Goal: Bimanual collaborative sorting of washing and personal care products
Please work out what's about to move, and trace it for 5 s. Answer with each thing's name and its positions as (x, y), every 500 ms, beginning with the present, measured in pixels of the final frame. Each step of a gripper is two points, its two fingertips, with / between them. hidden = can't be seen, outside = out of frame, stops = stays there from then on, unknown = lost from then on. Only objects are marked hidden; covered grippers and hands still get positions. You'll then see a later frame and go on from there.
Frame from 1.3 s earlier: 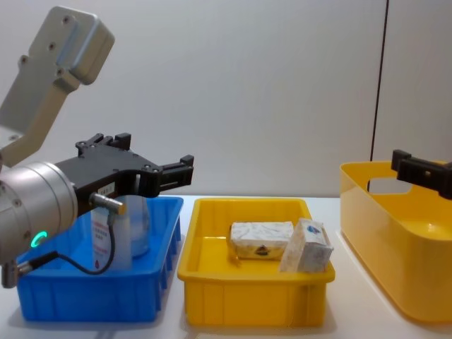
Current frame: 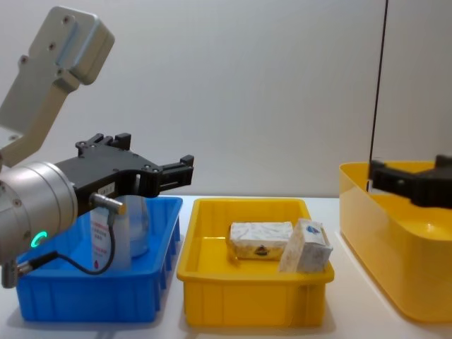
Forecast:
white tissue pack with blue logo: (306, 248) (306, 248) (306, 248) (306, 248) (289, 246) (284, 243) (278, 227) (278, 186) (331, 155) (412, 162) (439, 178)
shallow yellow tray: (254, 260) (254, 260) (254, 260) (254, 260) (239, 258) stops
white tissue pack with blue logo: (261, 240) (261, 240) (261, 240) (261, 240) (252, 239) stops
right gripper: (373, 174)/(439, 166) (338, 198)/(401, 189) (303, 222)/(363, 213) (268, 246)/(325, 236) (266, 245)/(315, 237) (269, 243)/(300, 238) (268, 219)/(293, 216) (266, 174)/(292, 171) (319, 138)/(345, 136) (395, 137)/(422, 134) (420, 151)/(449, 148)

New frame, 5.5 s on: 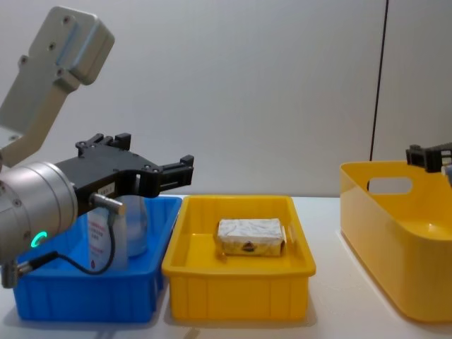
blue and white cleanser tube: (107, 215) (107, 215) (107, 215) (107, 215) (107, 215) (103, 215) (98, 216) (93, 212) (93, 203) (113, 159) (138, 120)
left gripper: (126, 145)/(189, 170) (126, 145)/(189, 170) (121, 146)/(185, 172) (95, 162)/(160, 184) (79, 185)/(143, 203) (68, 202)/(131, 216) (72, 210)/(123, 220) (95, 215)/(113, 219) (95, 197)/(110, 200) (114, 153)/(130, 155) (139, 113)/(155, 115)
right gripper: (410, 155)/(451, 148) (391, 145)/(451, 137) (374, 133)/(439, 121) (368, 129)/(434, 117) (367, 127)/(432, 115) stops

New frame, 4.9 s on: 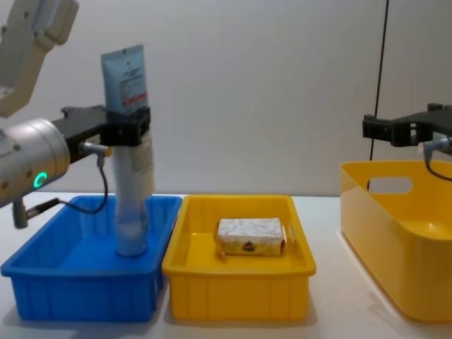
blue and white cleanser tube: (129, 124) (174, 104) (219, 84) (233, 79) (239, 77) (242, 76) stops
left gripper: (130, 117)/(145, 119) (176, 97)/(191, 98) (222, 76)/(237, 77) (236, 70)/(251, 71) (241, 69)/(257, 69) (244, 68)/(260, 69) (244, 68)/(261, 69) (244, 68)/(261, 69) (244, 68)/(261, 69) (244, 68)/(261, 69) (238, 67)/(266, 69)
right gripper: (367, 126)/(432, 114) (366, 126)/(430, 114) (365, 126)/(429, 114) (342, 131)/(402, 116) (314, 136)/(368, 118) (276, 145)/(324, 122) (249, 148)/(293, 121) (238, 144)/(279, 119) (230, 141)/(266, 119) (219, 139)/(249, 122) (216, 137)/(242, 124)

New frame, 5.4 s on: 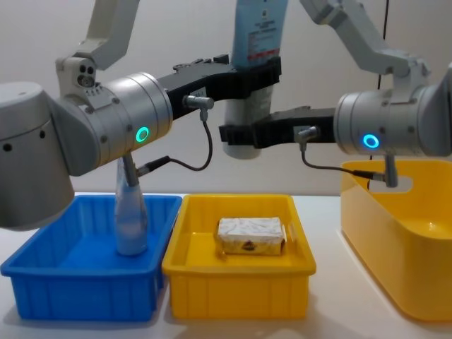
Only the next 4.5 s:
blue and white cleanser tube: (253, 75) (304, 82) (366, 89) (417, 110) (442, 136) (443, 173) (445, 193) (448, 194) stops
right gripper: (222, 134)/(247, 124) (270, 135)/(295, 126) (330, 137)/(355, 131) (385, 156)/(410, 149) (414, 177)/(446, 168) (410, 180)/(451, 168) (411, 173)/(451, 161) (419, 158)/(451, 147) (425, 147)/(451, 136) (427, 142)/(451, 131)

